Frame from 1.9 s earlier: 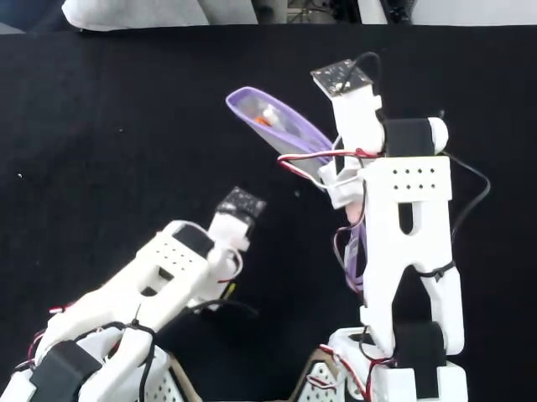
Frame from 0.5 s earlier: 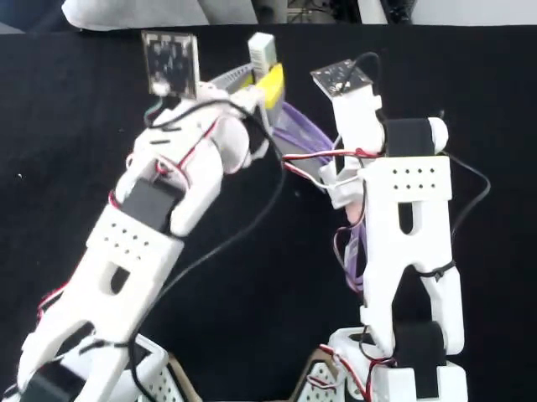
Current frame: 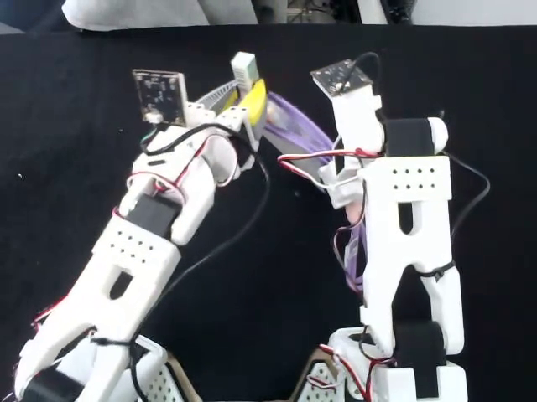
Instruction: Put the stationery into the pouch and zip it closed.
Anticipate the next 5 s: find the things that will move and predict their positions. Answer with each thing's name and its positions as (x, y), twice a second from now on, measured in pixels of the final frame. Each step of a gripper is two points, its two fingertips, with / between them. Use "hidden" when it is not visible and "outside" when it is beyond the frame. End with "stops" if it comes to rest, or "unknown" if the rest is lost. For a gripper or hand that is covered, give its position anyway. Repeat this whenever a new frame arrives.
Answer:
purple mesh zipper pouch: (288, 137) (287, 135) (277, 161) stops
small white and green eraser: (246, 75) (242, 72) hidden hidden (195, 301) (195, 301) (195, 301) (195, 301) (196, 298) hidden hidden
left gripper: (239, 80)/(263, 80) (230, 78)/(264, 77) (211, 82)/(261, 80) (177, 117)/(214, 114) (151, 157)/(178, 153) (161, 218)/(186, 222) (175, 287)/(186, 304) (179, 289)/(179, 316) (186, 288)/(185, 307) (186, 278)/(190, 296) (165, 248)/(178, 261)

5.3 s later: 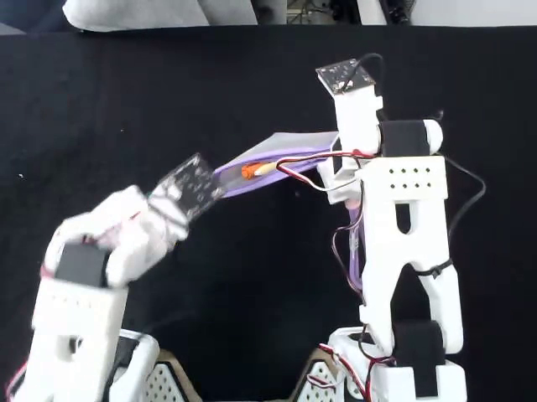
purple mesh zipper pouch: (277, 162) (277, 162) (277, 162) (277, 162) (277, 162) (279, 162) (285, 162) (293, 160) (298, 154) (293, 130) (294, 117)
small white and green eraser: hidden (158, 184) (190, 169) (204, 166) (214, 161) (230, 168) (252, 185) (273, 201) (287, 208) (271, 175) (261, 155)
left gripper: (153, 230)/(170, 240) (144, 188)/(165, 195) (184, 181)/(208, 182) (200, 177)/(222, 176) (209, 170)/(231, 170) (222, 173)/(243, 179) (209, 172)/(231, 178) (176, 162)/(201, 163) (150, 155)/(177, 153) (152, 162)/(178, 161) (154, 167)/(180, 165)
right gripper: (351, 206)/(361, 206) (351, 206)/(361, 206) (351, 206)/(361, 206) (351, 205)/(361, 205) (351, 204)/(361, 204) (351, 204)/(361, 204) (352, 201)/(362, 201) (354, 197)/(364, 197) (353, 181)/(363, 181) (342, 126)/(352, 126) (337, 88)/(348, 88)

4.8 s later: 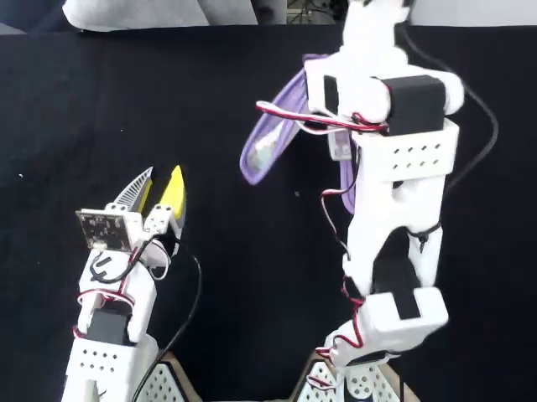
purple mesh zipper pouch: (290, 116) (299, 119) (308, 123) (317, 126) (302, 138) (300, 138) (252, 144) (209, 157) (183, 172) (168, 188) (172, 186)
left gripper: (153, 167)/(179, 165) (156, 167)/(182, 166) (159, 167)/(185, 167) (162, 168)/(187, 168) (160, 162)/(187, 163) (170, 170)/(198, 173) (194, 191)/(236, 199) (190, 195)/(229, 209) (159, 198)/(194, 210) (121, 213)/(162, 211) (159, 197)/(194, 210)
right gripper: (336, 92)/(346, 92) (340, 82)/(350, 82) (345, 71)/(355, 71) (351, 57)/(361, 57) (314, 74)/(324, 72) (295, 80)/(305, 77) (253, 90)/(263, 87) (201, 113)/(210, 109) (161, 136)/(169, 130) (142, 152)/(150, 147) (153, 152)/(161, 147)

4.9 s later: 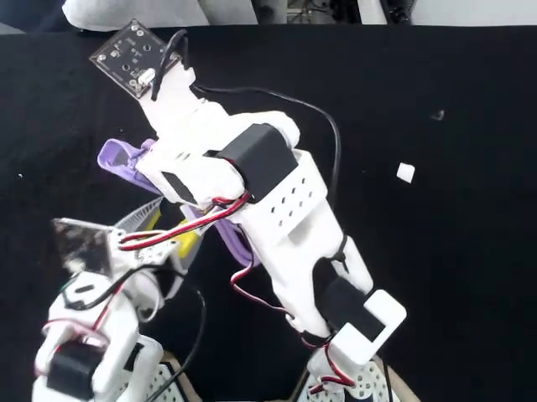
purple mesh zipper pouch: (168, 188) (190, 176) (211, 163) (211, 163) (211, 163) (213, 161) (223, 175) (222, 181) (227, 175) (226, 192) (223, 214)
left gripper: (164, 197)/(198, 213) (140, 198)/(175, 201) (116, 199)/(153, 190) (156, 206)/(195, 216) (165, 185)/(193, 204) (172, 176)/(195, 198) (196, 183)/(218, 205) (198, 182)/(218, 191) (200, 189)/(216, 195) (205, 197)/(219, 203) (209, 203)/(222, 210)
right gripper: (151, 152)/(159, 147) (159, 152)/(167, 147) (166, 152)/(174, 147) (166, 152)/(174, 147) (166, 152)/(174, 147) (167, 151)/(174, 146) (186, 137)/(193, 131) (199, 128)/(206, 122) (234, 109)/(243, 104) (258, 107)/(266, 102) (276, 109)/(285, 106)

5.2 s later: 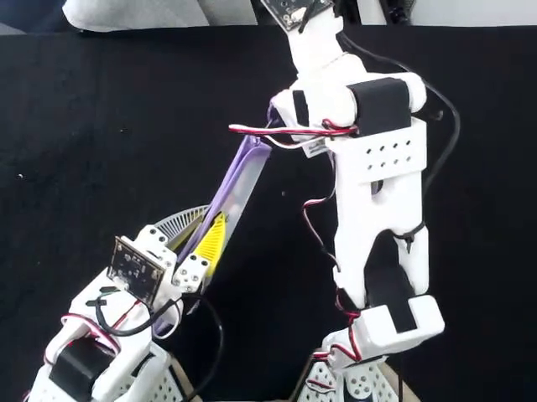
purple mesh zipper pouch: (222, 223) (220, 230) (252, 225) (233, 214) (225, 214) (228, 214) (236, 216) (244, 219) (252, 222) (258, 224) (270, 240)
small white and green eraser: hidden hidden (249, 226) hidden (235, 224) (237, 224) hidden hidden hidden hidden hidden
left gripper: (211, 206)/(223, 213) (209, 203)/(220, 209) (185, 188)/(190, 192) (191, 200)/(230, 214) (187, 199)/(228, 220) (190, 213)/(217, 234) (195, 225)/(218, 244) (200, 237)/(219, 254) (206, 250)/(220, 265) (204, 249)/(220, 268) (193, 215)/(199, 219)
right gripper: (283, 111)/(292, 107) (285, 126)/(294, 123) (312, 142)/(321, 141) (300, 138)/(310, 136) (299, 138)/(308, 136) (305, 141)/(315, 138) (317, 146)/(327, 144) (329, 152)/(339, 150) (341, 157)/(351, 156) (349, 178)/(358, 177) (357, 180)/(367, 178)

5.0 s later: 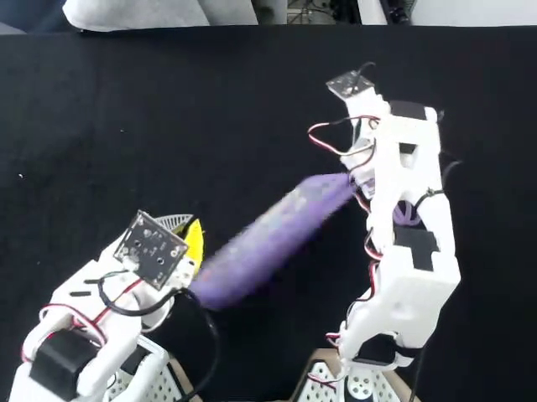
purple mesh zipper pouch: (270, 240) (289, 258) (284, 243) (302, 214) (310, 163) (309, 165) (307, 167) (294, 158) (277, 147) (294, 161) (268, 180)
small white and green eraser: hidden (282, 250) (268, 244) (294, 261) (314, 201) (297, 198) (280, 194) hidden hidden hidden (262, 217)
left gripper: (193, 215)/(199, 219) (200, 220)/(213, 232) (221, 234)/(253, 268) (192, 209)/(230, 233) (201, 193)/(239, 214) (191, 187)/(231, 206) (181, 180)/(223, 197) (209, 197)/(249, 219) (246, 220)/(283, 250) (211, 197)/(251, 215) (180, 183)/(226, 199)
right gripper: (357, 180)/(367, 178) (353, 173)/(362, 171) (334, 155)/(343, 152) (337, 112)/(347, 107) (309, 119)/(319, 113) (313, 110)/(323, 104) (318, 101)/(328, 95) (321, 79)/(332, 75) (324, 55)/(335, 52) (302, 85)/(312, 81) (310, 102)/(321, 97)

